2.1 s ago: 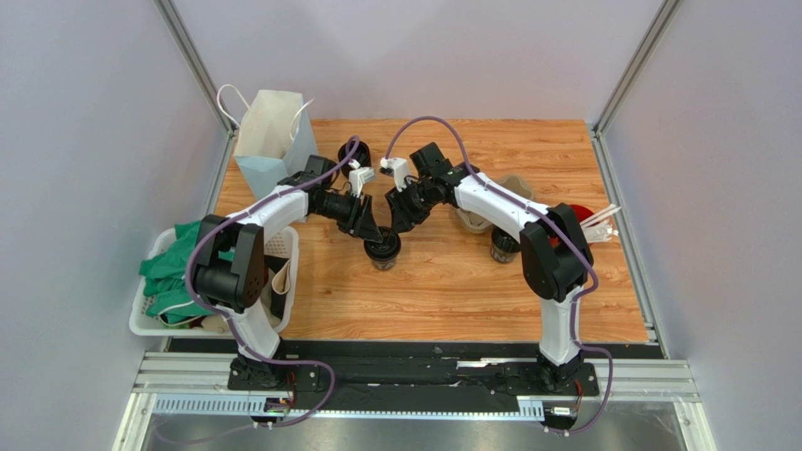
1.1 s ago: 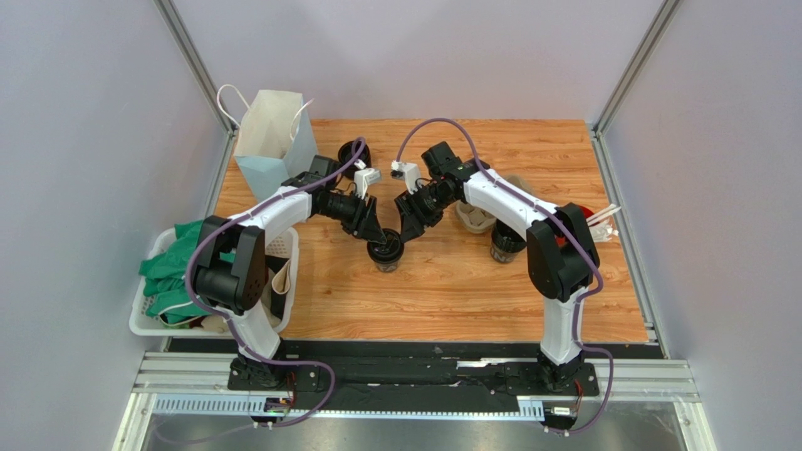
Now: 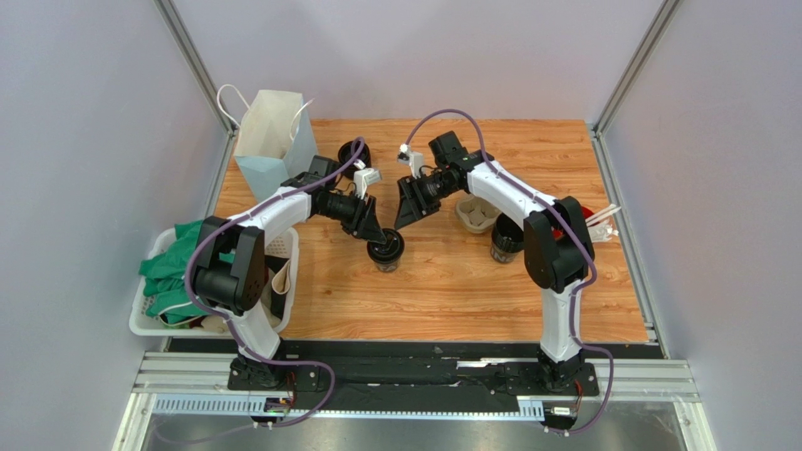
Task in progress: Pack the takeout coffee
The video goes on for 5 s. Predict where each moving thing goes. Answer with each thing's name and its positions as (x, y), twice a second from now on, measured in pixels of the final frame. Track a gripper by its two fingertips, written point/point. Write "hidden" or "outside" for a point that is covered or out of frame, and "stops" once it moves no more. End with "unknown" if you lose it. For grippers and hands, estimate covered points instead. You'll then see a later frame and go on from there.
robot's right gripper: (396, 226)/(407, 222) (391, 227)/(401, 224) (388, 229)/(397, 226) (389, 231)/(398, 224) (388, 233)/(397, 225) (388, 234)/(398, 225) (388, 235)/(398, 225) (393, 235)/(405, 224) (412, 240)/(423, 231) (407, 253)/(417, 246) (401, 253)/(411, 247)

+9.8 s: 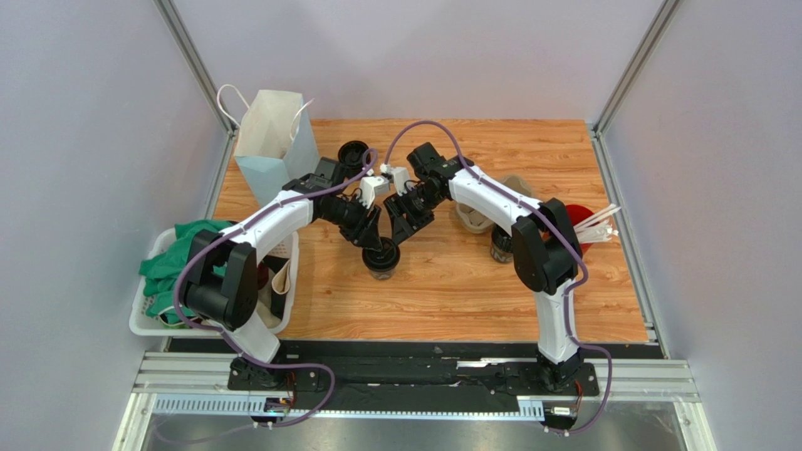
black lidded coffee cup: (381, 258) (382, 257) (379, 256) (378, 256) (378, 256) (379, 256) (381, 257) (384, 252) (424, 203) (439, 199) (442, 201)
light blue paper bag: (278, 154) (278, 154) (278, 154) (278, 154) (278, 154) (278, 154) (278, 154) (278, 154) (278, 154) (280, 155) (296, 162)
robot's left gripper: (375, 243)/(381, 249) (374, 239)/(382, 247) (366, 227)/(380, 240) (351, 157)/(370, 178) (286, 143)/(316, 157) (269, 146)/(303, 158) (271, 150)/(304, 160) (271, 145)/(304, 156) (276, 127)/(307, 141) (294, 142)/(306, 147) (311, 151)/(311, 151)
robot's right gripper: (394, 246)/(406, 238) (398, 242)/(410, 232) (402, 227)/(415, 216) (403, 222)/(415, 210) (394, 226)/(404, 215) (387, 238)/(396, 229) (387, 243)/(391, 239) (392, 237)/(392, 237) (436, 184)/(436, 184) (457, 181)/(457, 181) (457, 186)/(457, 185)

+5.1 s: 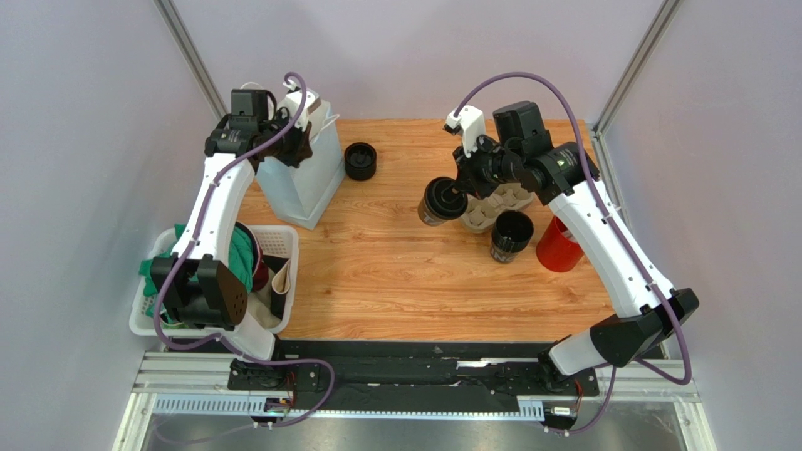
black lidded coffee cup: (442, 202) (444, 199) (465, 172) (472, 137) (459, 121) (418, 144) (390, 177) (381, 202) (381, 213) (380, 221) (380, 228)
light blue paper bag: (298, 163) (316, 178) (349, 194) (377, 204) (395, 205) (395, 209) stops
robot's left gripper: (312, 153)/(312, 153) (317, 170)/(317, 170) (348, 191)/(348, 191) (382, 202)/(382, 202) (398, 180)/(408, 196) (359, 135)/(381, 158) (352, 133)/(375, 152) (360, 136)/(367, 141) (364, 151)/(364, 151) (355, 151)/(355, 151) (356, 155)/(356, 155)
robot's right gripper: (458, 185)/(458, 185) (460, 183)/(460, 183) (488, 157)/(488, 157) (495, 125)/(495, 125) (487, 108)/(488, 108) (436, 132)/(436, 132) (408, 163)/(408, 163) (394, 186)/(395, 186) (395, 199)/(395, 199) (390, 207)/(390, 207) (390, 219)/(390, 219)

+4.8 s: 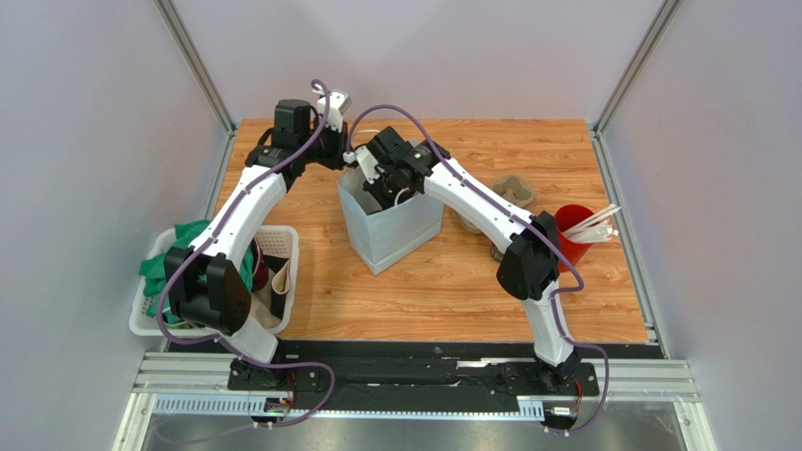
robot's left gripper: (355, 154)/(355, 154) (357, 157)/(357, 157) (357, 157)/(357, 157) (358, 158)/(358, 158) (359, 159)/(366, 162) (355, 127)/(378, 142) (348, 149)/(369, 170) (349, 172)/(369, 191) (351, 174)/(370, 194) (352, 177)/(371, 195) (356, 179)/(375, 198)
robot's right gripper: (390, 215)/(390, 215) (390, 221)/(391, 221) (389, 224)/(397, 214) (382, 212)/(395, 194) (396, 172)/(416, 148) (516, 154)/(550, 133) (593, 211)/(622, 207) (580, 226)/(603, 215) (570, 238)/(587, 227) (568, 227)/(586, 216) (581, 202)/(606, 193)

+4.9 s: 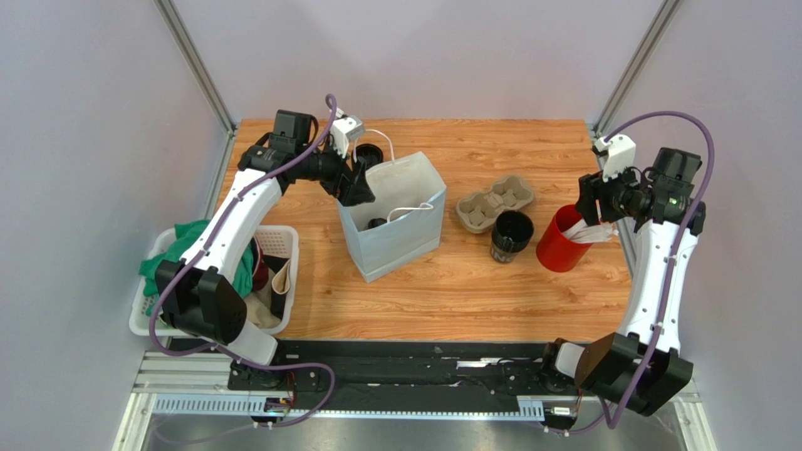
white wrapped straw: (588, 219) (588, 219) (588, 222) (588, 222) (586, 219) (585, 203) (585, 168) (561, 138) (459, 141) (420, 174) (405, 194)
robot's left gripper: (356, 179)/(375, 198) (358, 180)/(377, 199) (361, 182)/(379, 201) (361, 183)/(380, 202) (364, 184)/(381, 203) (365, 185)/(382, 204) (356, 164)/(376, 185) (341, 141)/(365, 165) (319, 136)/(346, 156) (316, 145)/(342, 164) (319, 152)/(344, 170)
robot's right gripper: (577, 207)/(600, 197) (587, 204)/(609, 198) (578, 220)/(592, 216) (580, 221)/(589, 218) (585, 214)/(588, 213) (593, 193)/(596, 192) (593, 152)/(595, 151) (581, 123)/(583, 122) (484, 116)/(486, 115) (434, 145)/(435, 144) (418, 165)/(419, 164)

